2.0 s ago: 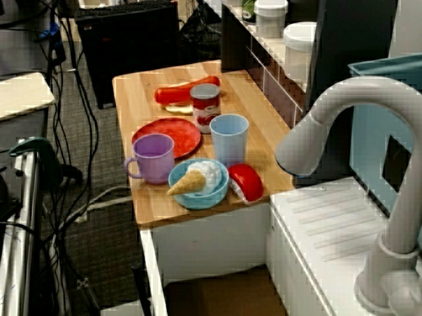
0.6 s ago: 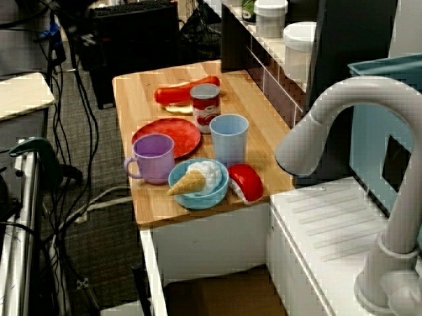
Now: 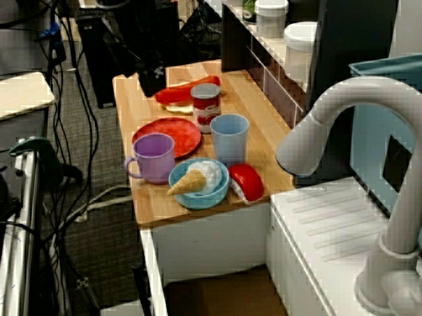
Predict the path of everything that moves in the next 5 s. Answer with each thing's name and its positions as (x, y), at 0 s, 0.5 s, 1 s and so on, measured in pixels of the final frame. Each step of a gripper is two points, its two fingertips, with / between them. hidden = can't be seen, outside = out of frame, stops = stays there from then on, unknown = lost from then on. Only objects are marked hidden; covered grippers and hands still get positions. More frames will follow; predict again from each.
purple mug: (152, 159) (152, 159) (152, 159) (152, 159) (152, 159) (152, 159) (152, 159) (153, 159) (156, 159) (158, 150) (156, 122)
black robot gripper: (154, 94)/(133, 75) (150, 126)/(134, 105) (151, 132)/(135, 111) (150, 134)/(134, 112) (143, 140)/(128, 118) (147, 141)/(131, 120) (157, 150)/(140, 128) (161, 159)/(143, 138) (164, 163)/(148, 144) (158, 154)/(149, 142) (155, 123)/(147, 113)

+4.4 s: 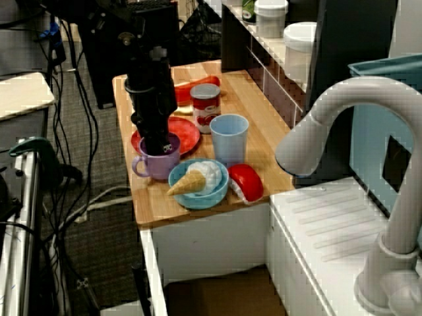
purple mug: (158, 156) (156, 128) (154, 100) (151, 76) (143, 72) (137, 74) (136, 80) (135, 86) (136, 92) stops
black robot gripper: (159, 160)/(150, 148) (156, 129)/(148, 119) (153, 99)/(145, 90) (148, 73)/(142, 66) (140, 70)/(134, 63) (135, 72)/(129, 66) (133, 79)/(128, 72) (133, 85)/(127, 79) (133, 92)/(128, 84) (138, 91)/(124, 82) (145, 83)/(128, 70)

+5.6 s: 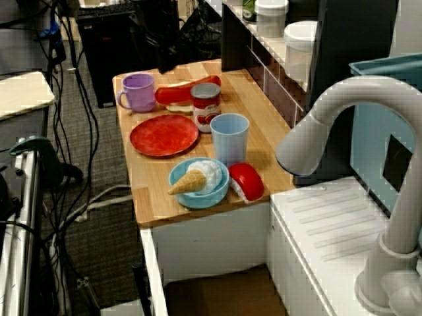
red and white can: (206, 109) (222, 113) (232, 116) (232, 116) (232, 116) (232, 116) (233, 116) (239, 116) stops
black robot gripper: (167, 71)/(150, 61) (179, 92)/(169, 84) (177, 110)/(172, 105) (172, 109)/(167, 104) (175, 114)/(170, 109) (188, 118)/(183, 114) (207, 122)/(201, 118) (214, 122)/(208, 118) (208, 118)/(201, 115) (193, 114)/(174, 101) (187, 109)/(164, 95)

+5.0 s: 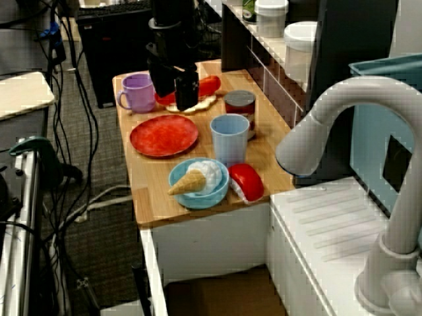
light blue cup: (229, 140) (229, 140) (229, 140) (229, 140) (229, 140) (229, 140) (229, 140) (229, 140) (225, 138) (216, 136) (199, 104)
black robot gripper: (187, 109)/(164, 95) (193, 104)/(167, 93) (204, 103)/(176, 92) (213, 111)/(183, 99) (221, 118)/(190, 106) (225, 124)/(195, 112) (226, 129)/(199, 119) (222, 133)/(205, 126) (216, 133)/(205, 128) (207, 128)/(197, 123) (190, 92)/(180, 90)

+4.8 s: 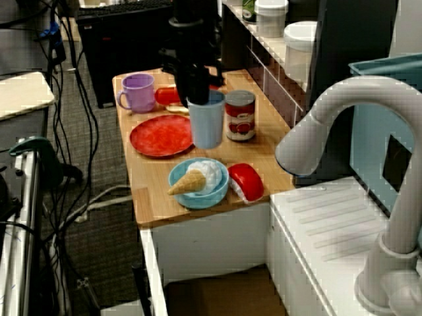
light blue cup: (206, 118) (188, 82) (191, 63) (208, 60) (219, 63) (219, 62) (216, 67) (214, 77) (214, 83) (214, 89) (214, 95)
black robot gripper: (198, 108)/(189, 105) (177, 69)/(168, 67) (180, 50)/(171, 49) (197, 48)/(188, 46) (209, 51)/(200, 49) (210, 51)/(201, 49) (207, 58)/(198, 56) (205, 69)/(196, 67) (206, 75)/(196, 73) (207, 80)/(197, 77) (207, 84)/(197, 81)

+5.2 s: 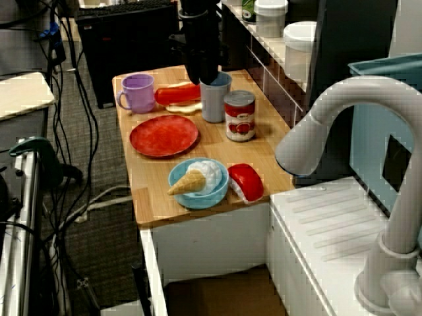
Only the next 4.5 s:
black robot gripper: (208, 86)/(197, 83) (215, 87)/(187, 80) (216, 81)/(189, 74) (213, 73)/(186, 67) (200, 75)/(172, 67) (185, 92)/(161, 81) (176, 118)/(153, 104) (180, 145)/(158, 127) (187, 168)/(164, 147) (193, 182)/(169, 160)

